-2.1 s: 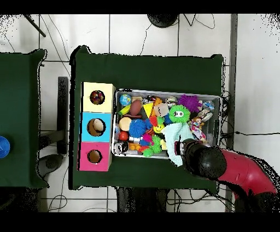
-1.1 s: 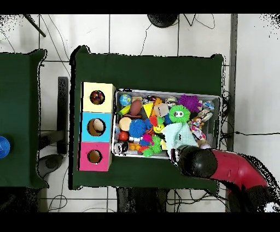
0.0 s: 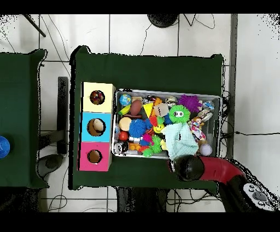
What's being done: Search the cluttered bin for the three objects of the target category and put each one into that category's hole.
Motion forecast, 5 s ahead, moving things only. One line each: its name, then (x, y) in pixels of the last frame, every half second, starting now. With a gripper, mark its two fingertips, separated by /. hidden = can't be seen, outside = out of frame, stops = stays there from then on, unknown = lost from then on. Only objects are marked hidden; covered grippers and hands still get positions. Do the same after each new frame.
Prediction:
light blue cloth: (180, 141) (180, 141) (180, 141) (179, 137) stops
gripper: (172, 164)/(179, 162) (173, 162)/(181, 160) (174, 162)/(182, 160) (172, 146)/(181, 145) (181, 134)/(190, 134) (190, 128)/(200, 128) (199, 120)/(209, 121) (197, 122)/(206, 122) (187, 128)/(195, 128) (188, 129)/(196, 128) (191, 128)/(199, 127)

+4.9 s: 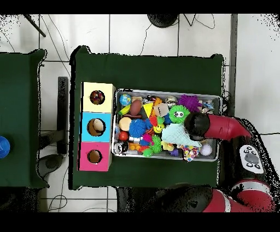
gripper: (190, 128)/(198, 127) (191, 127)/(199, 126) (196, 124)/(204, 123) (201, 123)/(210, 122) (198, 126)/(206, 126) (197, 128)/(201, 128) (198, 127)/(198, 127) (195, 125)/(195, 125) (190, 122)/(190, 122) (180, 121)/(180, 121) (172, 120)/(172, 120)

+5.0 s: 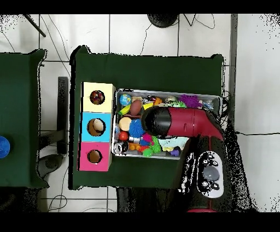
gripper: (172, 120)/(172, 120) (168, 126)/(168, 126) (161, 132)/(164, 132) (158, 136)/(166, 135) (157, 135)/(165, 135) (157, 136)/(165, 135) (152, 135)/(160, 135) (148, 140)/(157, 140) (152, 142)/(152, 142) (152, 141)/(152, 141) (146, 137)/(146, 137)

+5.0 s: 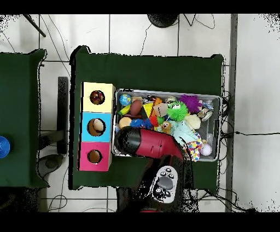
polka-dot beanbag: (141, 134) (133, 131) hidden hidden hidden hidden hidden hidden hidden hidden hidden
gripper: (148, 138)/(148, 138) (138, 132)/(138, 132) (122, 125)/(122, 125) (103, 115)/(103, 115) (89, 98)/(89, 98) (78, 87)/(78, 87) (75, 85)/(75, 85) (74, 87)/(74, 87) (71, 83)/(71, 83) (76, 74)/(76, 74) (89, 74)/(89, 74)

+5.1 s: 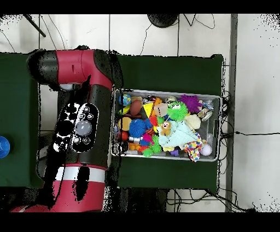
polka-dot beanbag: hidden hidden (97, 84) (101, 89) (104, 95) (107, 103) hidden hidden hidden hidden hidden
gripper: (93, 75)/(93, 75) (101, 74)/(101, 74) (102, 74)/(102, 74) (106, 82)/(106, 82) (108, 87)/(108, 87) (107, 102)/(107, 102) (81, 112)/(81, 112) (63, 118)/(63, 118) (68, 118)/(68, 118) (74, 114)/(74, 114) (81, 116)/(81, 116)

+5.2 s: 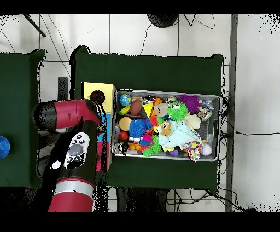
gripper: (82, 116)/(82, 116) (83, 115)/(83, 115) (82, 115)/(82, 115) (79, 113)/(79, 113) (75, 106)/(75, 106) (67, 96)/(67, 96) (67, 82)/(67, 82) (80, 79)/(80, 79) (88, 81)/(88, 81) (94, 80)/(94, 80) (100, 78)/(100, 78)

